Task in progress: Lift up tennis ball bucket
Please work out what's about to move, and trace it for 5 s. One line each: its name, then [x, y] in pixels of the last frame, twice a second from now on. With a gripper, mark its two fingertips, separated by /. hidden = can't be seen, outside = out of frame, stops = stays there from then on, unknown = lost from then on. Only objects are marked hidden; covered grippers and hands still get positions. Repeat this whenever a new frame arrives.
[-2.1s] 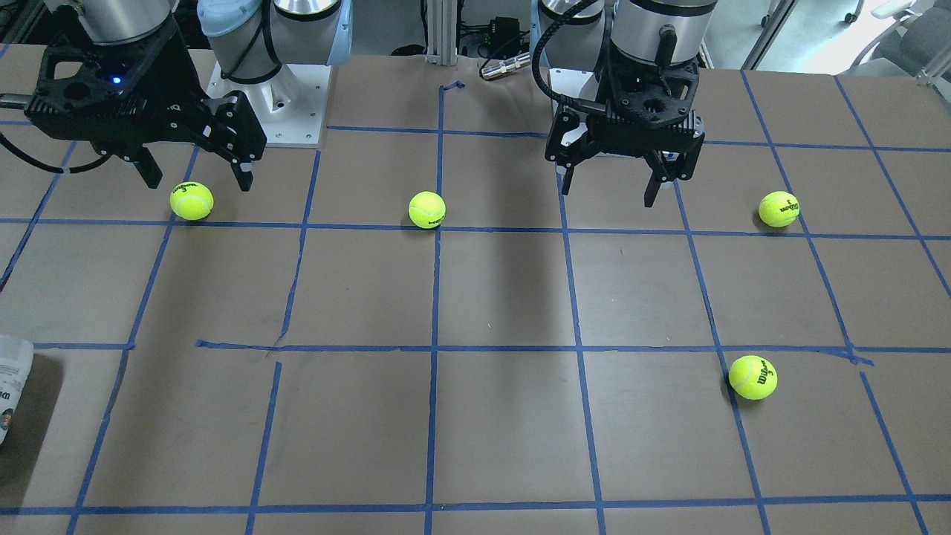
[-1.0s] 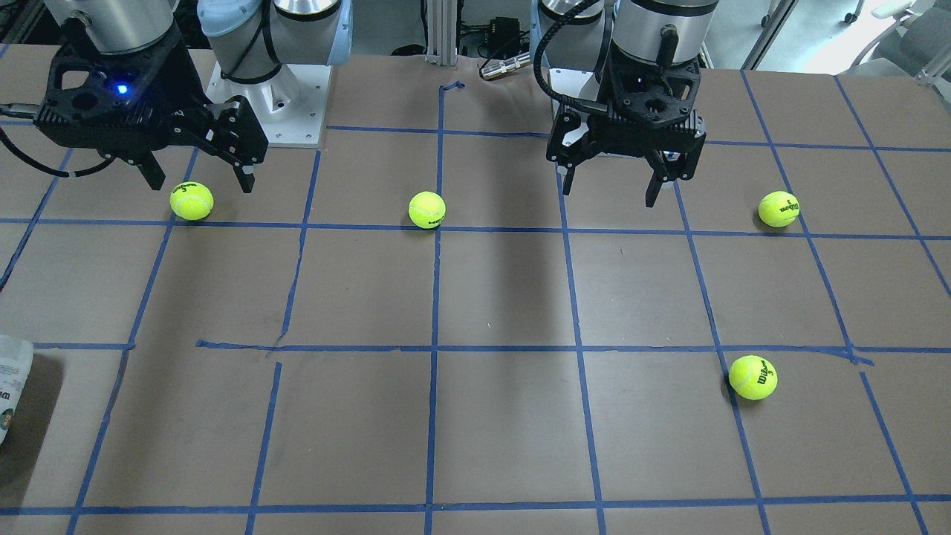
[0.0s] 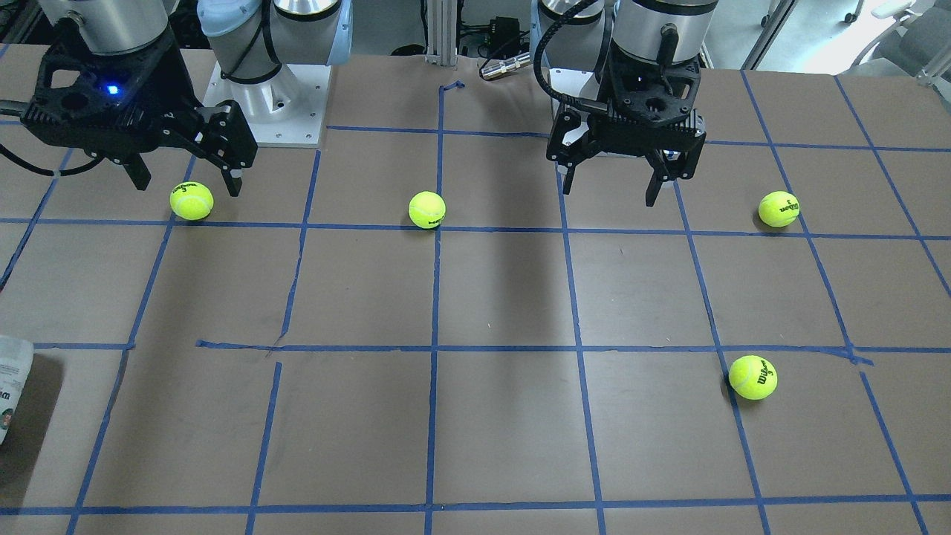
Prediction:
white tennis ball can: [6, 386] [6, 386] [6, 386] [6, 386] [6, 386] [6, 386] [5, 387] [5, 389] [6, 407] [88, 413] [177, 417]
robot's right gripper: [233, 192]/[150, 187] [154, 240]/[74, 227] [69, 329]/outside outside outside outside outside outside outside [63, 472]/[2, 512] [214, 442]/[172, 499]

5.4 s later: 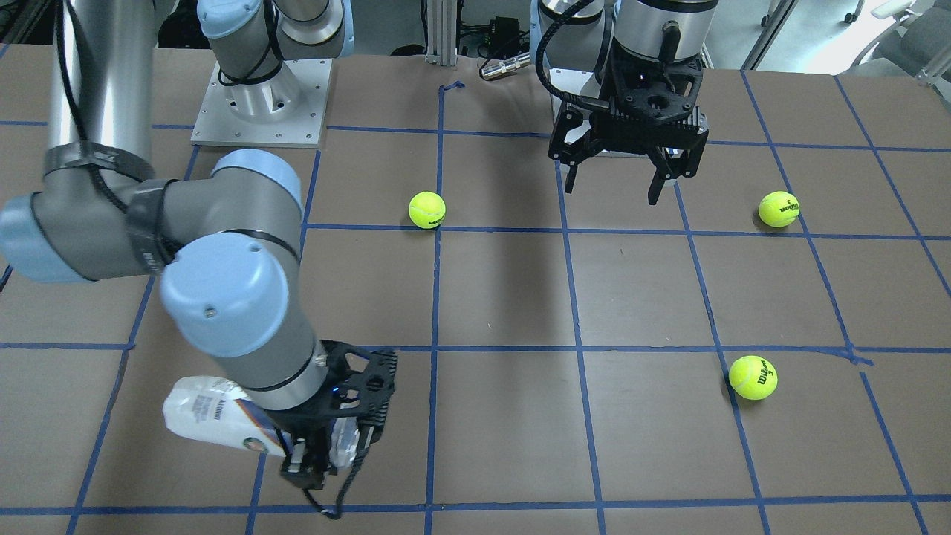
white tennis ball can: [253, 421] [342, 393] [411, 371] [434, 364] [444, 364] [453, 364] [461, 364] stops
robot's left gripper: [646, 201]/[571, 191] [646, 201]/[571, 190] [646, 200]/[571, 190] [647, 199]/[572, 189] [652, 200]/[577, 190] [659, 202]/[583, 193] [655, 234]/[584, 224] [599, 288]/[541, 279] [572, 328]/[526, 325] [538, 354]/[499, 353] [524, 363]/[492, 362]
robot's right gripper: [342, 411]/[325, 467] [450, 368]/[451, 414] [477, 351]/[479, 393] [497, 344]/[501, 385] [505, 338]/[511, 390] [474, 355]/[474, 411] [386, 360]/[366, 424] [263, 343]/[211, 409] [203, 327]/[130, 388] [159, 255]/[54, 281] [170, 202]/[71, 210]

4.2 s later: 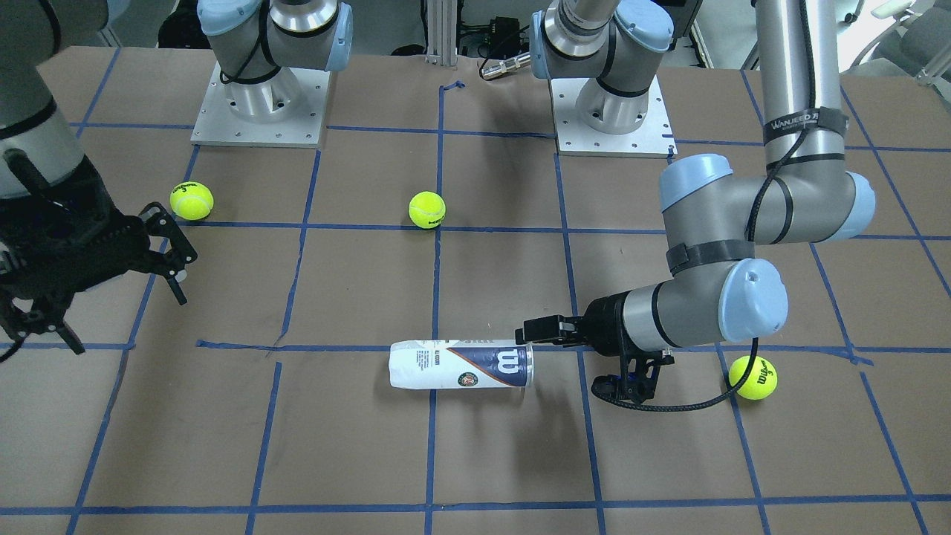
white tennis ball can: [461, 364] [461, 364] [463, 363] [480, 368] [510, 379] [540, 391] [545, 401] [541, 410] stops
robot's left gripper: [560, 339]/[516, 336] [532, 360]/[495, 359] [516, 364]/[495, 363] [506, 361]/[503, 361] [512, 352]/[508, 352] [531, 366]/[527, 366] [517, 388]/[513, 388] [517, 397]/[502, 395] [550, 389]/[487, 384] [575, 322]/[493, 317] [605, 204]/[525, 198]
robot's right gripper: [181, 304]/[90, 350] [154, 230]/[47, 247] [185, 194]/[91, 201] [219, 180]/[133, 181] [226, 181]/[137, 176] stops

